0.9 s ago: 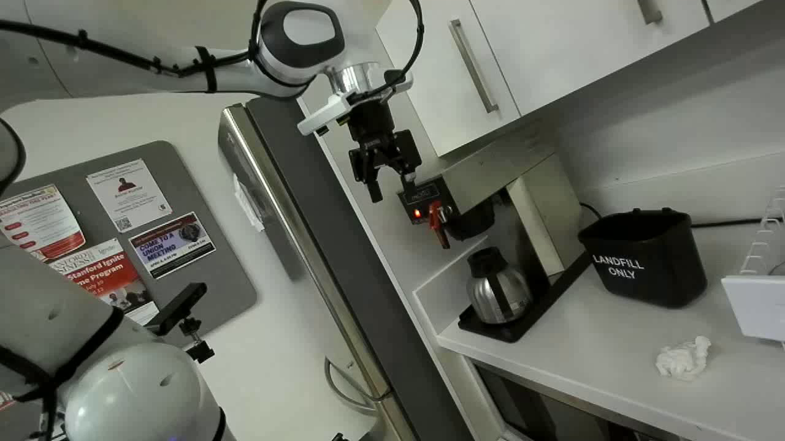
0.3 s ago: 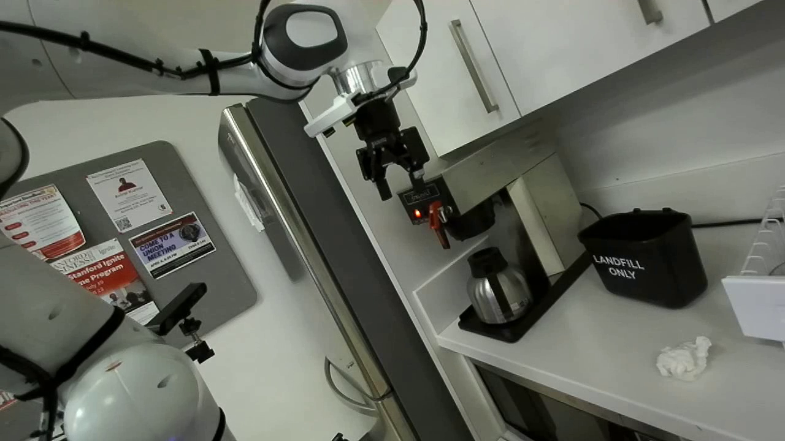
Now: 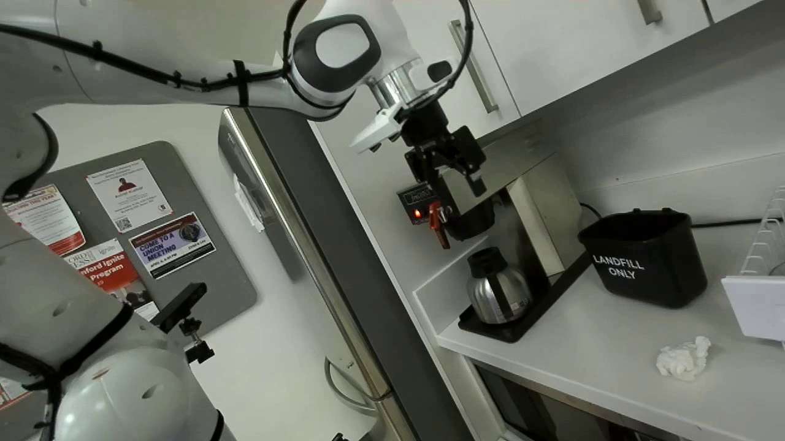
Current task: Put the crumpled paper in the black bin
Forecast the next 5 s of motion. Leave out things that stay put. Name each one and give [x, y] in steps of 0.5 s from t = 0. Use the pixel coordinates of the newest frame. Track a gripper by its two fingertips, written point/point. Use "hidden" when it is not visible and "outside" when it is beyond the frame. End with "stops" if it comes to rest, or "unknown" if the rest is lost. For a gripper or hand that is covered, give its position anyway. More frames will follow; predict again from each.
crumpled white paper: [682, 359] [682, 359] [682, 359] [682, 359] [682, 359] [682, 359] [682, 359] [682, 359] [682, 359] [682, 351] [670, 310]
gripper: [480, 193]/[445, 199] [583, 246]/[541, 239] [585, 247]/[542, 239] [589, 253]/[548, 241] [606, 284]/[568, 262] [641, 298]/[601, 275] [683, 331]/[638, 304] [706, 354]/[661, 325] [711, 367]/[674, 342] [701, 354]/[692, 348] [686, 302]/[686, 302]

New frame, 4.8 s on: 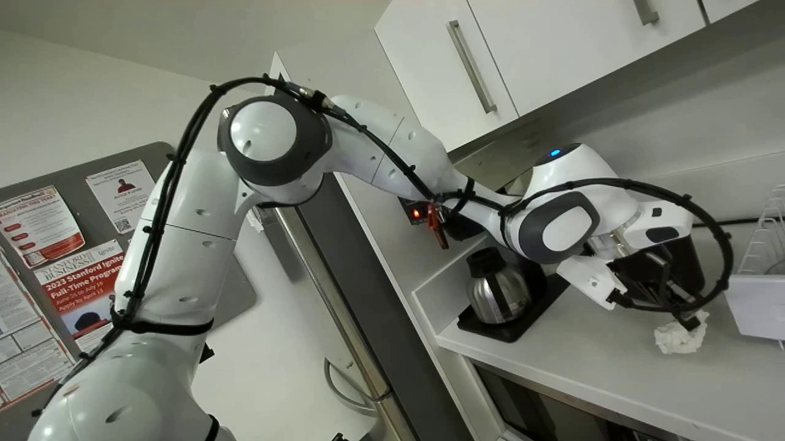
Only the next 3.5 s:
crumpled white paper: [681, 334] [653, 272] [626, 249] [607, 231] [614, 224] [632, 227] hidden hidden
gripper: [694, 327]/[694, 327] [663, 261]/[663, 261] [615, 220]/[614, 220] [612, 215]/[612, 215] [617, 210]/[616, 210] [635, 210]/[633, 210] [644, 205]/[617, 202] [666, 182]/[618, 181]

